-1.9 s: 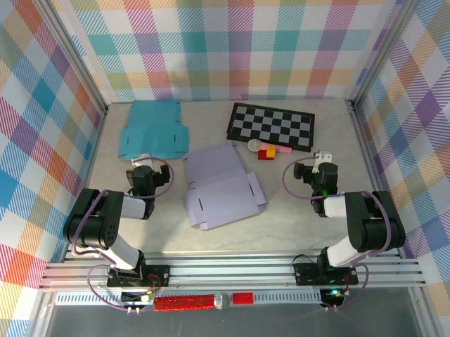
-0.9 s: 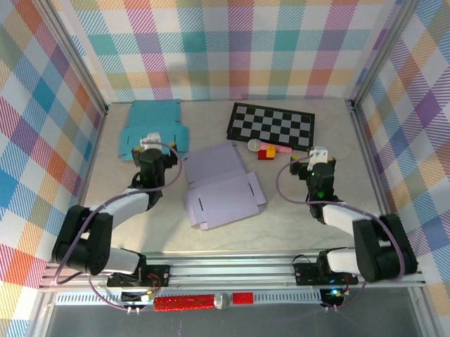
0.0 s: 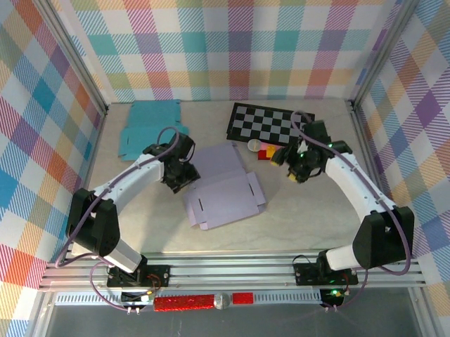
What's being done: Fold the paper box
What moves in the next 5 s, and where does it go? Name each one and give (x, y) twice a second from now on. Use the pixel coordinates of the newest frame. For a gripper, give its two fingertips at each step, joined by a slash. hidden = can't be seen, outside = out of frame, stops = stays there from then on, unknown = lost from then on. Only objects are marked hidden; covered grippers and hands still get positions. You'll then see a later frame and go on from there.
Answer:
lavender paper box: (222, 187) (222, 187) (222, 187) (222, 187) (223, 187) (223, 187) (223, 187) (223, 186) (223, 185) (222, 183) (222, 177)
robot's left gripper: (183, 187)/(194, 180) (183, 196)/(193, 190) (189, 191)/(197, 186) (191, 192)/(198, 188) (194, 196)/(201, 193) (194, 197)/(200, 193) (194, 197)/(200, 194) (194, 196)/(200, 194) (194, 196)/(200, 194) (194, 196)/(200, 194) (200, 183)/(214, 182)
robot's right gripper: (274, 162)/(288, 174) (260, 189)/(270, 200) (262, 200)/(268, 212) (258, 201)/(265, 215) (258, 201)/(264, 215) (266, 193)/(271, 205) (267, 194)/(271, 204) (267, 190)/(269, 198) (271, 191)/(273, 196) (272, 188)/(272, 189) (273, 176)/(273, 177)

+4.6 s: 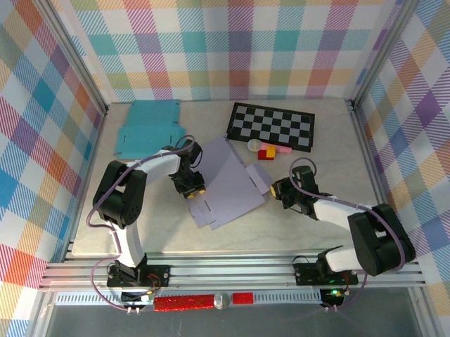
lavender paper box: (222, 183) (222, 176) (223, 171) (222, 169) (221, 168) (226, 146) (236, 129) (243, 164) (247, 179) (250, 178) (253, 181)
robot's left gripper: (194, 196)/(201, 193) (208, 183)/(222, 185) (217, 191)/(229, 204) (220, 191)/(235, 209) (220, 191)/(224, 195) (221, 173)/(221, 173) (207, 139)/(207, 139) (215, 170)/(215, 171) (223, 169)/(223, 169) (226, 165)/(226, 165) (229, 166)/(229, 166)
robot's right gripper: (272, 188)/(272, 188) (273, 174)/(273, 174) (271, 170)/(271, 170) (271, 168)/(271, 168) (272, 166)/(272, 166) (269, 135)/(274, 149) (293, 113)/(304, 131) (298, 120)/(310, 137) (268, 137)/(280, 153) (255, 134)/(264, 147) (251, 141)/(256, 147)

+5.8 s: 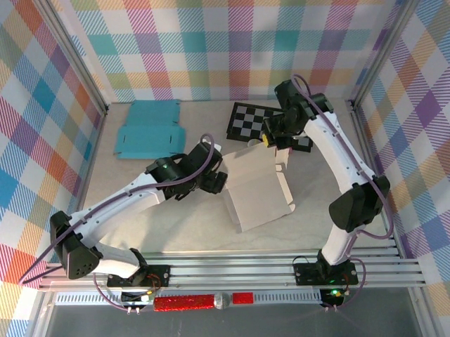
lavender paper box: (256, 185) (255, 184) (253, 183) (252, 183) (252, 183) (253, 182) (255, 180) (255, 177) (259, 183) (263, 189) (265, 191)
robot's left gripper: (196, 167)/(219, 178) (205, 167)/(218, 172) (210, 173)/(211, 174) (211, 170)/(211, 170) (212, 169)/(212, 169) (213, 169)/(213, 169) (213, 170)/(213, 170) (213, 170)/(213, 170) (203, 164)/(218, 167) (199, 161)/(212, 160) (212, 163)/(225, 158)
robot's right gripper: (266, 142)/(266, 143) (269, 144)/(269, 144) (269, 143)/(269, 144) (264, 136)/(268, 151) (253, 140)/(256, 150) (252, 141)/(254, 147) (252, 138)/(253, 144) (253, 141)/(253, 141) (255, 148)/(255, 148) (259, 153)/(259, 153) (260, 159)/(260, 159)

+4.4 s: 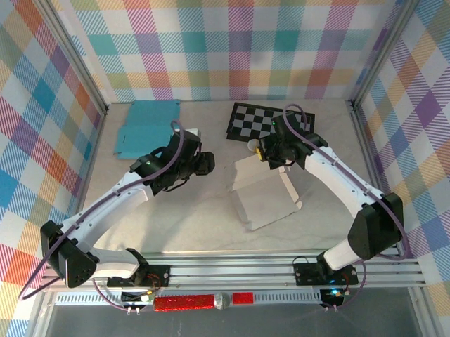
lavender paper box: (263, 188) (264, 190) (266, 191) (267, 192) (267, 192) (269, 192) (271, 192) (273, 192) stops
robot's left gripper: (196, 160)/(209, 160) (213, 161)/(225, 157) (209, 179)/(217, 177) (206, 189)/(212, 189) (217, 185)/(223, 188) (224, 186)/(229, 188) (232, 185)/(237, 188) (235, 185)/(240, 189) (233, 186)/(240, 191) (230, 193)/(238, 199) (233, 191)/(238, 195)
robot's right gripper: (259, 153)/(259, 153) (259, 159)/(259, 159) (258, 160)/(258, 161) stops

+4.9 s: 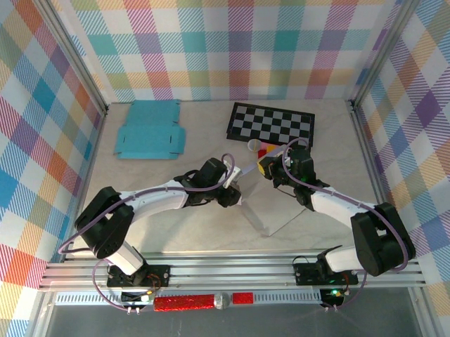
lavender paper box: (276, 194) (276, 195) (276, 195) (276, 195) (276, 197) (274, 197) (264, 198) (242, 191) (244, 192) (243, 192) (239, 186)
robot's left gripper: (232, 192)/(238, 196) (237, 191)/(242, 194) (236, 192)/(242, 194) (237, 192)/(243, 194) (239, 192)/(242, 193) (239, 191)/(240, 191) (230, 183)/(230, 183) (211, 174)/(211, 174) (215, 173)/(215, 173) (215, 173)/(215, 173) (207, 166)/(207, 166)
robot's right gripper: (258, 163)/(258, 163) (259, 164)/(259, 164) (260, 166)/(260, 167) (261, 168)/(261, 168) (262, 168)/(262, 168) (263, 167)/(263, 168) (274, 143)/(281, 160) (270, 141)/(278, 155) (265, 147)/(274, 159) (260, 147)/(269, 159) (285, 131)/(292, 139)

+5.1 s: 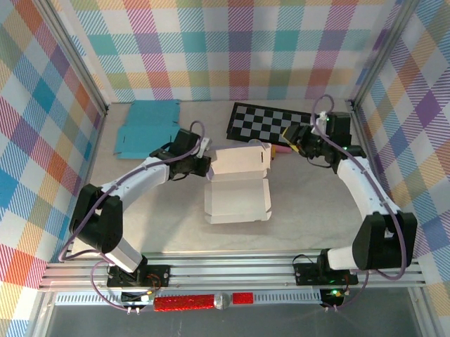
lavender paper box: (238, 184) (241, 171) (242, 171) (243, 170) (244, 171) (244, 172) (244, 175) (246, 178) (246, 180) (245, 182) (243, 185)
robot's right gripper: (283, 135)/(288, 141) (276, 140)/(279, 143) (270, 140)/(273, 142) (266, 138)/(269, 140) (261, 140)/(265, 141) (257, 143)/(264, 142) (260, 146)/(260, 146) (258, 151)/(261, 151) (258, 154)/(263, 153) (264, 155)/(264, 155) (265, 161)/(265, 161)

